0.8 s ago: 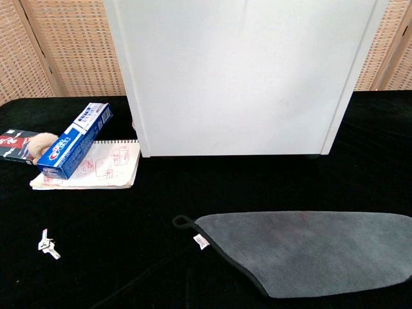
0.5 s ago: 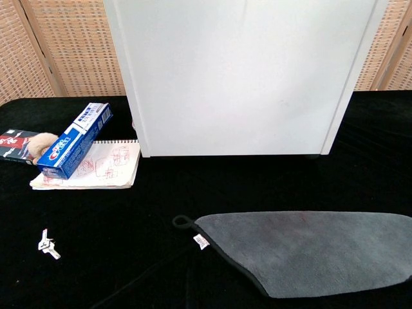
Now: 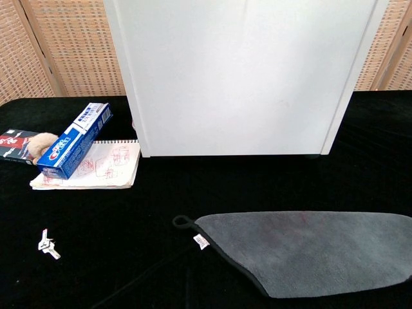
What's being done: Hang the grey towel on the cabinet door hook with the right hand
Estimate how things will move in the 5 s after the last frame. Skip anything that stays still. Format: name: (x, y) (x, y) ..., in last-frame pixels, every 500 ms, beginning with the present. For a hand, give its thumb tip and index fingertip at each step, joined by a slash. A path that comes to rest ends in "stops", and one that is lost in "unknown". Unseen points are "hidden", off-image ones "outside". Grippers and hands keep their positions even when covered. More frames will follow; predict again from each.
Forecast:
grey towel: (310, 248) (310, 248) (310, 248) (310, 248) (312, 251) (312, 248) (301, 208) (304, 129) (329, 78) (333, 75) (329, 81)
right robot hand: outside (323, 234)/(271, 171) (304, 242)/(257, 183) (284, 255)/(244, 203) (277, 256)/(250, 219) (270, 238)/(258, 220) (276, 188)/(268, 170) (308, 101)/(303, 79) (340, 43)/(335, 18) (340, 39)/(334, 15) (332, 49)/(327, 26)

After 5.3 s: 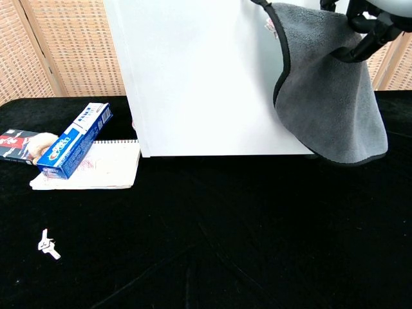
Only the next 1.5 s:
grey towel: (329, 85) (279, 133) (272, 132) (272, 132)
right robot hand: (332, 53)/(328, 30) (339, 70)/(310, 1) (380, 67)/(360, 0) outside

